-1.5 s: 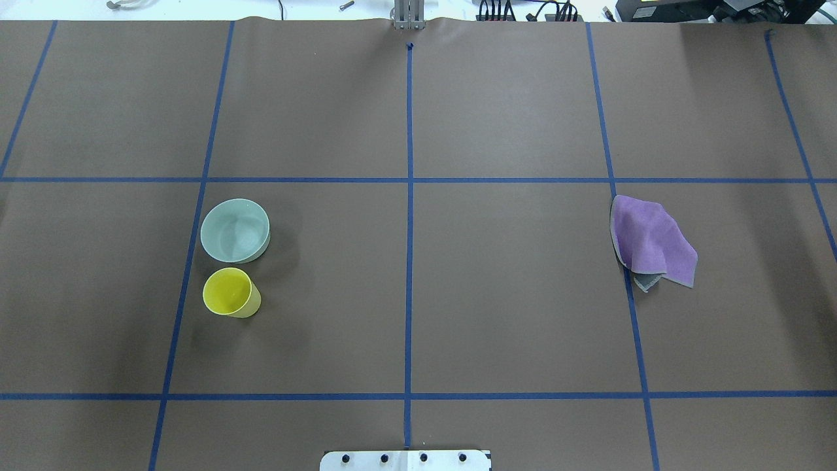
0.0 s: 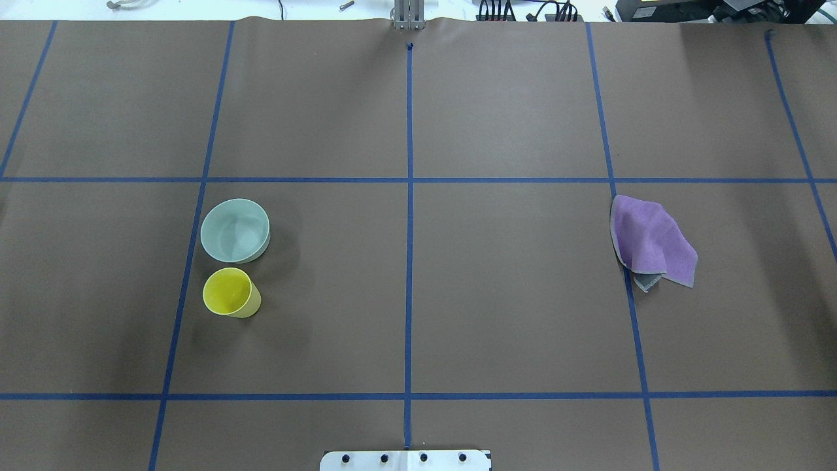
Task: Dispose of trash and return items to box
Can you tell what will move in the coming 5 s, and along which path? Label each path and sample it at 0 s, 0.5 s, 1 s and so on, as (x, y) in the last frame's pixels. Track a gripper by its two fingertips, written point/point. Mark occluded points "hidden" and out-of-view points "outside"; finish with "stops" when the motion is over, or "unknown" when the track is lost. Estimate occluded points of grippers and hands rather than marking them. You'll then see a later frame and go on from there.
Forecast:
pale green bowl: (235, 232) (235, 232) (235, 232) (235, 232) (235, 232) (235, 232) (235, 232) (235, 232) (235, 232) (237, 226) (192, 193)
robot's left gripper: outside outside outside outside outside (18, 171)/(72, 159) (122, 211)/(170, 195) (179, 233)/(221, 219) (199, 234)/(224, 226) (214, 235)/(215, 235) (173, 211)/(174, 211)

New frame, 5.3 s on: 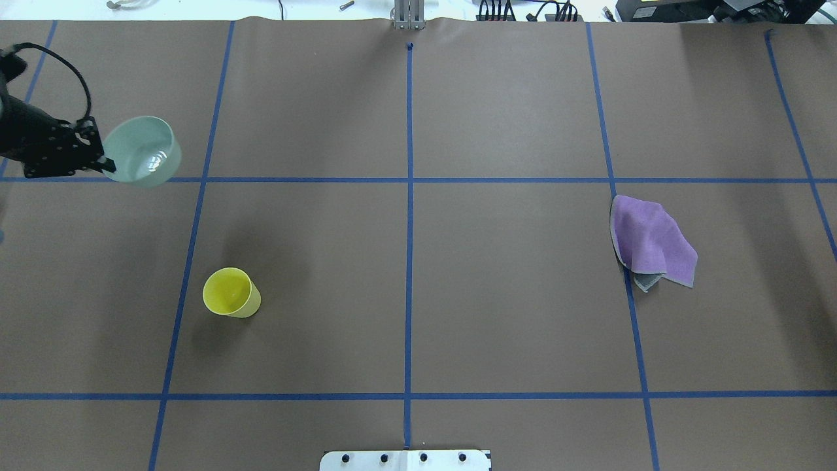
robot's left gripper: (108, 168)/(109, 168) outside outside outside outside outside outside outside outside outside outside
robot's right gripper: outside outside outside outside outside outside outside outside outside outside (711, 192)/(762, 194)

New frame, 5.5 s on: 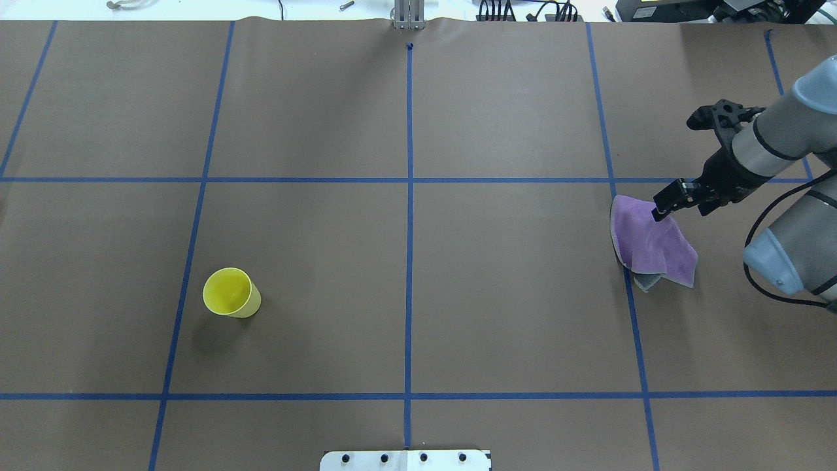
yellow cup: (232, 293) (232, 293) (232, 293) (232, 293) (232, 293) (232, 293) (232, 293) (232, 293) (234, 293) (226, 256) (154, 197)
purple cloth: (651, 242) (645, 236) (638, 230) (672, 191) (731, 162) (783, 163) (816, 166) (829, 174) hidden hidden hidden
robot's left gripper: outside outside outside (35, 193)/(89, 171) (128, 240)/(180, 222) (162, 280)/(214, 267) (178, 302)/(225, 292) (206, 301)/(222, 298) (215, 302)/(216, 301) (204, 269)/(206, 269) (147, 207)/(149, 207)
robot's right gripper: (654, 222)/(697, 217) (630, 234)/(669, 230) (634, 223)/(638, 223) (672, 180)/(675, 180) (742, 148)/(745, 149) (805, 155)/(808, 155) outside outside outside outside outside

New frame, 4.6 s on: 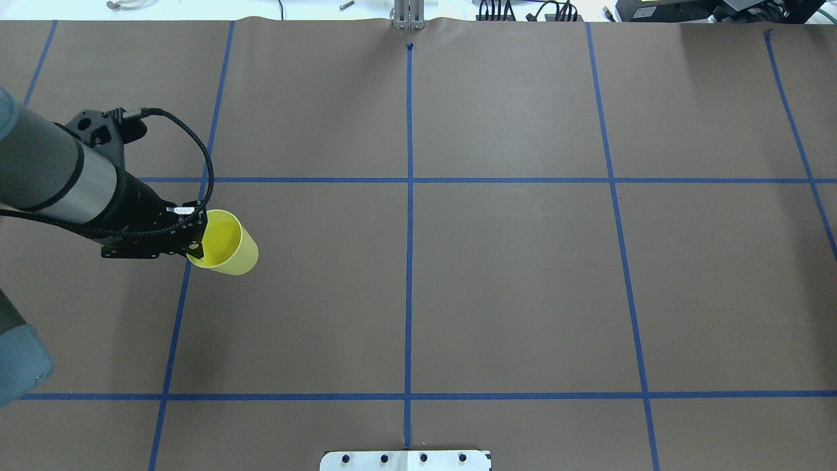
yellow cup: (224, 243) (128, 179) hidden hidden hidden hidden hidden hidden hidden hidden hidden
robot's left gripper: (196, 253)/(198, 253) (117, 190)/(119, 189) outside outside outside outside outside outside outside outside outside

